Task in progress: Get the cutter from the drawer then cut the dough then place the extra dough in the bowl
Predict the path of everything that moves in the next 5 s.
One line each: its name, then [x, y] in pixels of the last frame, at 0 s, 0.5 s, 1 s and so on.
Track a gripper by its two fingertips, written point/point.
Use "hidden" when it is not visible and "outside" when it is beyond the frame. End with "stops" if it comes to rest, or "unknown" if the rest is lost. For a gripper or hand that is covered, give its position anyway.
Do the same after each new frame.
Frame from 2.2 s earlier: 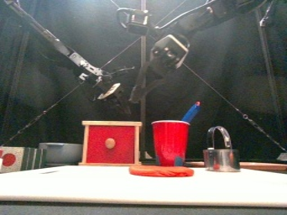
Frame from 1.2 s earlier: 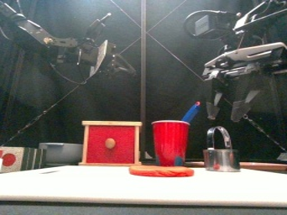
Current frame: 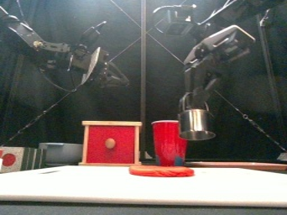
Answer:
round metal cutter with handle: [196, 119] [185, 125] [174, 130] [163, 136] [161, 140] [160, 144] stops
left gripper: [129, 83]/[127, 83] [125, 86]/[123, 86] [121, 88]/[119, 88] [117, 90]/[115, 90] [116, 92]/[114, 92] [115, 93]/[113, 93] [116, 92]/[114, 92] [117, 90]/[115, 91] [125, 89]/[123, 92] [143, 100]/[140, 105] [148, 107]/[143, 116]
right gripper: [187, 108]/[196, 109] [178, 112]/[186, 113] [170, 116]/[175, 118] [161, 120]/[165, 123] [159, 123]/[162, 126] [158, 126]/[163, 130] [159, 114]/[163, 118] [159, 99]/[163, 102] [165, 106]/[169, 108] [174, 118]/[178, 121] [173, 116]/[177, 122]

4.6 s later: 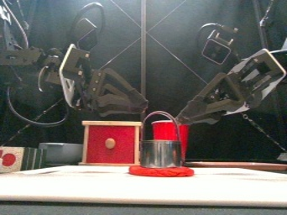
round metal cutter with handle: [161, 145] [161, 145] [161, 145] [160, 145] [160, 146] [161, 148] [162, 149] [165, 151] [169, 150] [172, 150] [168, 150]
flat red dough: [161, 171] [161, 171] [161, 171] [161, 171] [161, 171] [162, 171] [163, 172] [166, 172] [170, 172] [173, 171] [168, 171]
left gripper: [148, 105]/[145, 110] [148, 107]/[143, 118] [153, 125]/[146, 132] [154, 136]/[148, 140] [153, 139]/[148, 142] [152, 141]/[149, 144] [154, 143]/[151, 145] [156, 144]/[152, 147] [158, 144]/[154, 147] [158, 144]/[155, 148] [153, 143]/[151, 147]
right gripper: [176, 119]/[179, 122] [172, 115]/[176, 122] [169, 129]/[171, 131] [166, 138]/[167, 137] [165, 139]/[166, 138] [164, 141]/[165, 140] [165, 143]/[166, 143] [166, 145]/[168, 145] [170, 145]/[172, 144] [172, 145]/[175, 144] [169, 145]/[171, 145]

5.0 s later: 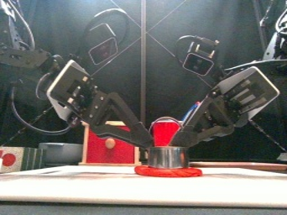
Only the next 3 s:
left gripper: [153, 143]/[151, 147] [142, 128]/[139, 133] [135, 123]/[131, 129] [139, 151]/[136, 154] [140, 163]/[137, 164] [143, 165]/[139, 166] [142, 166]/[139, 167]
right gripper: [169, 145]/[171, 145] [163, 138]/[164, 141] [156, 132]/[159, 137] [153, 131]/[161, 134] [153, 129]/[161, 132] [153, 128]/[161, 131] [152, 126]/[158, 130]

